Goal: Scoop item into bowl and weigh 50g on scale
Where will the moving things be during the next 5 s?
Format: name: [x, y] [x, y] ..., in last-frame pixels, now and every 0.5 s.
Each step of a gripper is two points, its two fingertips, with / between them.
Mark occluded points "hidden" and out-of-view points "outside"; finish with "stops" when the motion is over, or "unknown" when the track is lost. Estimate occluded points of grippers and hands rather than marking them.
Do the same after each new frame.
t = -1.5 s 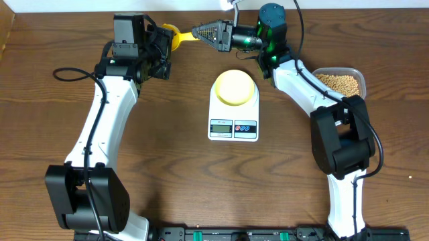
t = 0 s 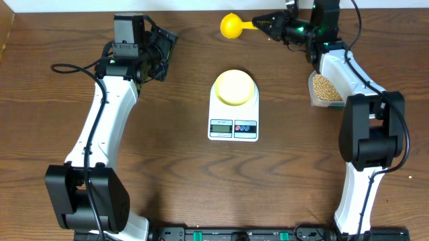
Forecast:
yellow plastic scoop: [235, 26] [251, 25] [267, 25] [285, 21] [302, 18] [316, 14] [324, 8] stops
robot's left gripper: [167, 61]/[175, 36] [166, 66]/[176, 41] [166, 67]/[176, 42] [166, 67]/[176, 42] [165, 67]/[174, 42] [161, 66]/[173, 43] [152, 65]/[172, 49] [149, 70]/[176, 55] [159, 62]/[190, 60] [190, 61]/[220, 74] [208, 69]/[236, 86]
robot's right gripper: [255, 22]/[255, 22] [261, 31]/[261, 31] [281, 20]/[281, 20] [302, 18]/[302, 18] [321, 15]/[321, 15] [321, 14]/[321, 14] [326, 10]/[326, 10] stops

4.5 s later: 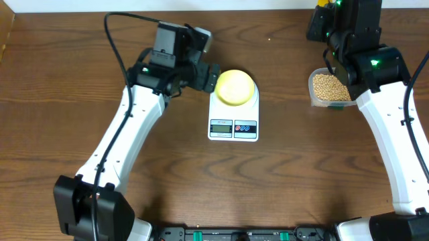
yellow plastic scoop: [324, 8] [325, 9] [325, 10] [325, 12] [325, 13] [325, 14] [325, 15] stops
robot's left gripper: [190, 61]/[220, 74] [208, 69]/[236, 86] [214, 83]/[241, 102] [210, 87]/[238, 105] [213, 92]/[241, 110] [213, 99]/[240, 117] [213, 104]/[239, 122] [213, 108]/[237, 126] [209, 106]/[235, 123] [213, 107]/[239, 125] [211, 112]/[236, 129]
robot's right gripper: [326, 10]/[326, 10] [326, 11]/[326, 11] [326, 12]/[326, 12] [326, 14]/[326, 14] [326, 15]/[326, 15] [326, 16]/[326, 16] stops

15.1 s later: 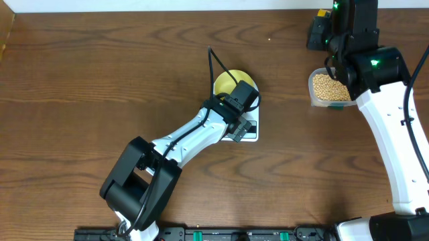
yellow plastic scoop: [324, 19] [324, 19] [324, 19] [324, 19] [324, 19] [324, 21] [320, 18] [313, 11] [317, 7] [326, 7] [336, 9]
robot's left gripper: [214, 108]/[237, 127] [214, 109]/[237, 128] [214, 109]/[236, 128] [214, 109]/[237, 128] [214, 107]/[237, 126] [214, 106]/[237, 126] [214, 106]/[237, 126] [214, 107]/[236, 126] [205, 98]/[230, 119] [183, 94]/[209, 118] [174, 81]/[201, 107]
robot's right gripper: [325, 21]/[325, 21] [325, 21]/[325, 21] [325, 21]/[325, 21] [325, 21]/[325, 21] [325, 21]/[325, 21] [325, 23]/[325, 23] [317, 22]/[317, 22] [317, 9]/[317, 9] [320, 8]/[320, 8] [330, 6]/[330, 6] [343, 9]/[343, 9]

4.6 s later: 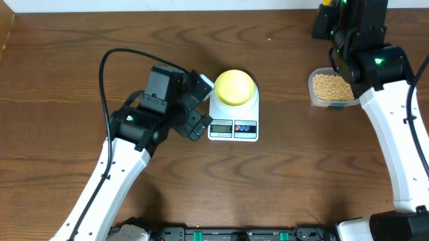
yellow plastic scoop: [328, 7] [338, 10] [345, 12] [349, 13] [363, 25] [356, 51] [351, 72] [351, 79] [351, 84] stops
robot's left gripper: [181, 94]/[207, 118] [172, 80]/[200, 107] [179, 89]/[207, 113] stops
robot's right gripper: [333, 6]/[333, 6] [344, 11]/[344, 11] [345, 13]/[345, 13] [346, 13]/[346, 13] [366, 24]/[366, 24] [355, 54]/[355, 54] [355, 59]/[355, 59] [352, 65]/[352, 65] [350, 71]/[350, 71] stops

